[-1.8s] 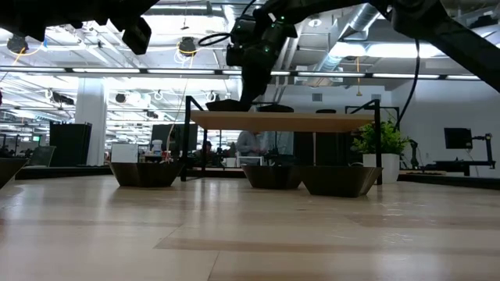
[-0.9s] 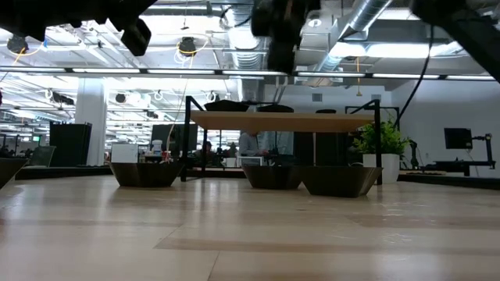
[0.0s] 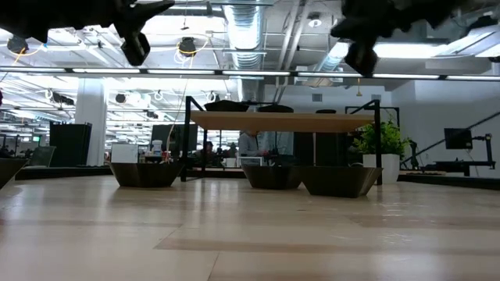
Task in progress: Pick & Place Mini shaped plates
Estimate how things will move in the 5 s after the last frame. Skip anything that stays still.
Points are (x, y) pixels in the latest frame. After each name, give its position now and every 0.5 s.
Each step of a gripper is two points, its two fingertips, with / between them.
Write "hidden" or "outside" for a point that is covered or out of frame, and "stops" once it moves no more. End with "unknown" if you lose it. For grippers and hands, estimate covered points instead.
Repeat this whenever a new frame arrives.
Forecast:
black hexagonal mini plate: (146, 175) (146, 175) (146, 175) (146, 175) (146, 175) (146, 175) (146, 175) (146, 175) (150, 175) (153, 175) (175, 130)
robot's left gripper: (173, 1)/outside (161, 75)/(162, 64) (178, 71)/(179, 62) (136, 140)/(142, 136) (129, 165)/(136, 162) (129, 169)/(135, 167) (133, 170)/(139, 168) (134, 171)/(140, 169) (140, 172)/(146, 169) (143, 171)/(145, 170) (160, 146)/(161, 145)
robot's right gripper: (331, 32)/(331, 32) (363, 35)/(363, 35) (371, 35)/(371, 35) (384, 30)/(383, 30) stops

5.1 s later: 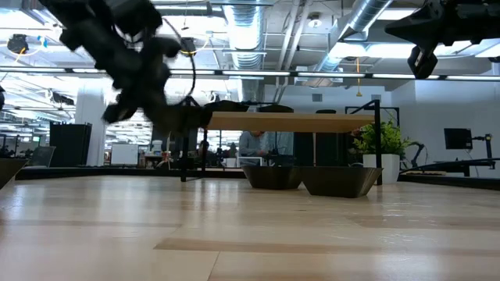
black hexagonal mini plate: (180, 119) (223, 42) (226, 64) (229, 83) (228, 91) (228, 99) (229, 104) stops
robot's left gripper: (171, 125)/(171, 125) (212, 49)/(212, 49) (223, 72)/(223, 72) (223, 83)/(223, 83) (222, 93)/(222, 93) (221, 98)/(221, 98) (221, 101)/(221, 101) (219, 102)/(222, 100) (216, 68)/(221, 61) (158, 44)/(164, 33) (63, 87)/(67, 75)
robot's right gripper: (384, 31)/(384, 31) (382, 33)/(382, 33) (383, 36)/(383, 36) (384, 42)/(384, 42) stops

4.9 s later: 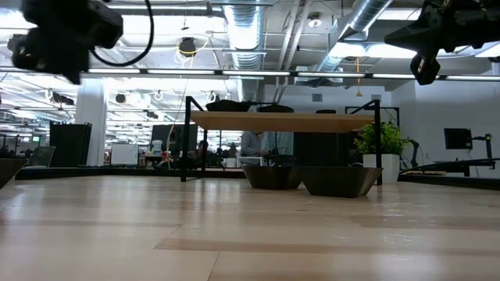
black hexagonal mini plate: (3, 174) (3, 174) (3, 174) (3, 174) (4, 175) (5, 175) (5, 175) (34, 158) (107, 115) (180, 72) (225, 52)
robot's left gripper: (80, 83)/(88, 72) outside outside outside outside outside outside outside (58, 121)/(58, 121) (178, 60)/(178, 60) (230, 50)/(230, 50)

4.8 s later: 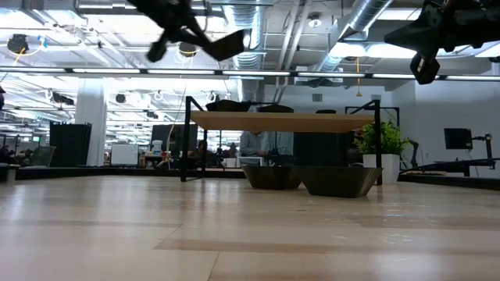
black hexagonal mini plate: (224, 46) (226, 61) (228, 77) (229, 91) (228, 97) (227, 101) (227, 104) stops
robot's left gripper: (211, 49)/(211, 49) (229, 62)/(229, 62) (221, 80)/(221, 80) (218, 84)/(218, 84) (218, 95)/(218, 95) (217, 97)/(217, 97) (218, 97)/(220, 95) (219, 71)/(222, 65) (196, 66)/(199, 56) (237, 83)/(241, 73) (274, 121)/(278, 115)

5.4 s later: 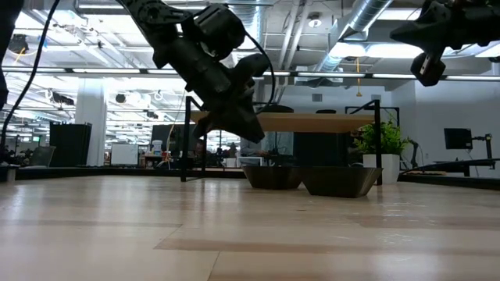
black hexagonal mini plate: (273, 177) (273, 177) (273, 177) (273, 177) (273, 177) (273, 177) (273, 177) (273, 177) (256, 137) (234, 86) (221, 62)
robot's left gripper: (258, 141)/(261, 138) (255, 145)/(260, 141) (252, 148)/(263, 139) (253, 161)/(263, 154) (250, 175)/(260, 169) (249, 172)/(260, 166) (249, 173)/(255, 170) (252, 172)/(252, 172) (249, 127)/(249, 126) (227, 48)/(227, 48) (207, 67)/(207, 67)

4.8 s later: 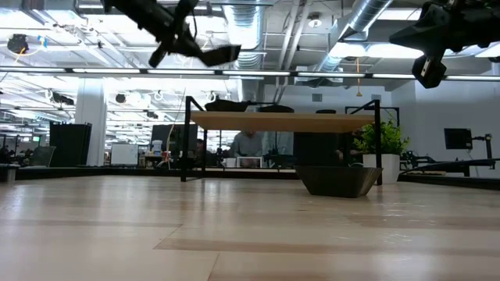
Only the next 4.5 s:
black hexagonal mini plate: (220, 56) (223, 70) (225, 86) (227, 99) (227, 104) stops
robot's left gripper: (205, 56)/(205, 56) (214, 79)/(214, 79) (211, 81)/(211, 81) (214, 97)/(214, 97) (213, 102)/(213, 102) (214, 105)/(214, 105) (215, 105)/(215, 104) (211, 92)/(215, 88) (231, 50)/(233, 42) (256, 56)/(258, 46)

